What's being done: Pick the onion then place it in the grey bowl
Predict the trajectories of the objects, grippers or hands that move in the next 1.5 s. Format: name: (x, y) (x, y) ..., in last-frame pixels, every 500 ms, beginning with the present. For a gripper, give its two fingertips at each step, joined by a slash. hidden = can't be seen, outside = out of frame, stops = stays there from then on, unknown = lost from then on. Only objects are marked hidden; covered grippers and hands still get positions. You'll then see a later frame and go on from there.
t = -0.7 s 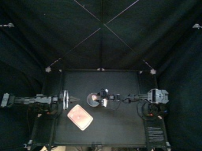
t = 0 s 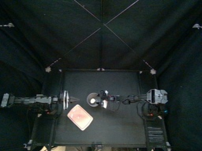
right gripper: (96, 96)/(95, 103) (102, 102)/(103, 111) (110, 102)/(110, 111) (110, 102)/(111, 111)

